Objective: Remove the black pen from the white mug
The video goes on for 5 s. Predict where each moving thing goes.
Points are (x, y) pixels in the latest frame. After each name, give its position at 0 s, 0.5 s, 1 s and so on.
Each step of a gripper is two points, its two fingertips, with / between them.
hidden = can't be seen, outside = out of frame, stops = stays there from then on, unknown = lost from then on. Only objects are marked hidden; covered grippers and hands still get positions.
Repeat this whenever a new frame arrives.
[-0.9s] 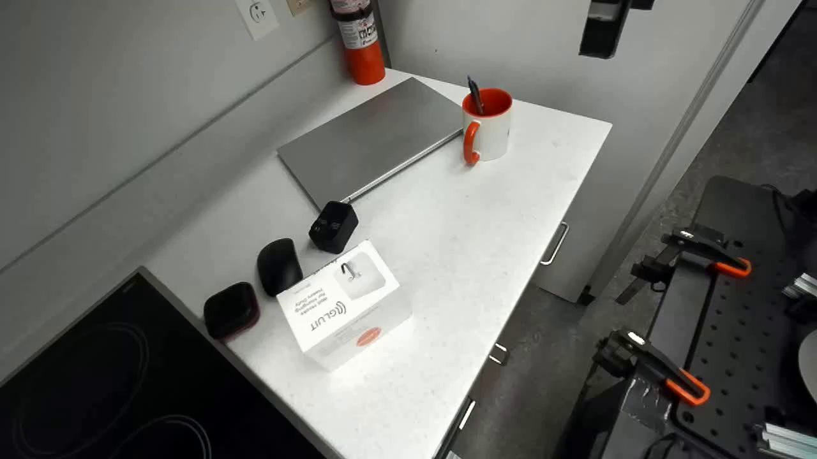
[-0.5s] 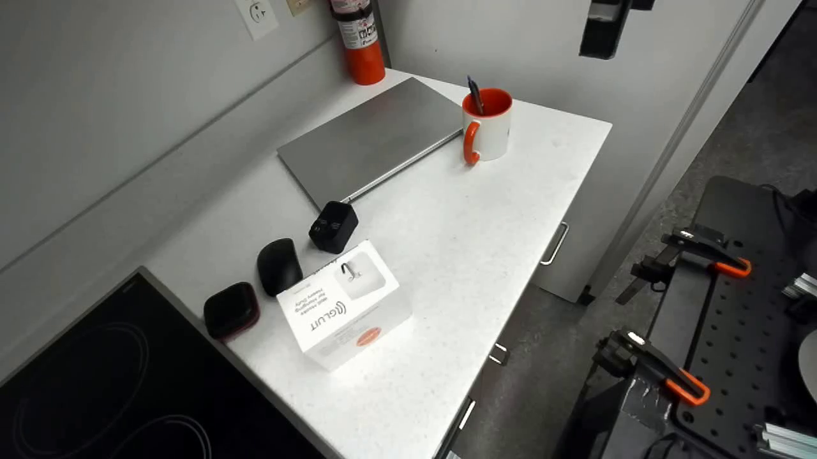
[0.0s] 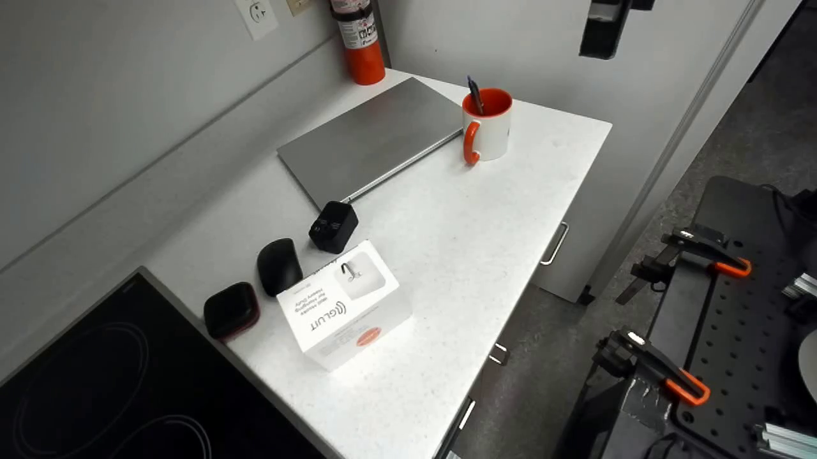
black pen: (481, 111) (481, 111) (481, 111) (481, 111) (481, 111) (481, 111) (481, 111) (481, 111) (482, 111) (482, 108) (487, 81)
black robot gripper: (596, 55)/(642, 8) (571, 35)/(618, 4) (545, 22)/(593, 4) (514, 55)/(561, 32) (485, 76)/(531, 52) (470, 85)/(514, 62) (462, 90)/(505, 68) (463, 93)/(492, 78) (470, 89)/(480, 84) (471, 84)/(480, 80) (479, 54)/(489, 50)

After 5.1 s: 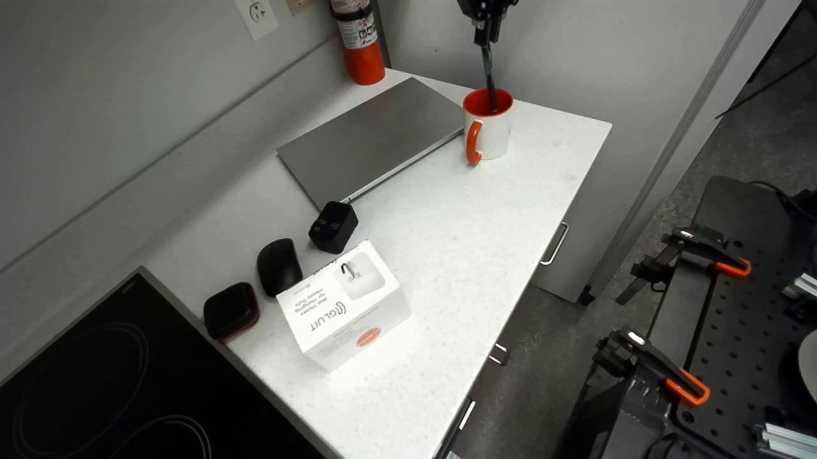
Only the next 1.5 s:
black pen: (489, 73) (462, 90) (459, 165) (461, 184)
black robot gripper: (481, 45)/(492, 41) (449, 53)/(460, 49) (437, 141)/(447, 135) (430, 166)/(439, 159)

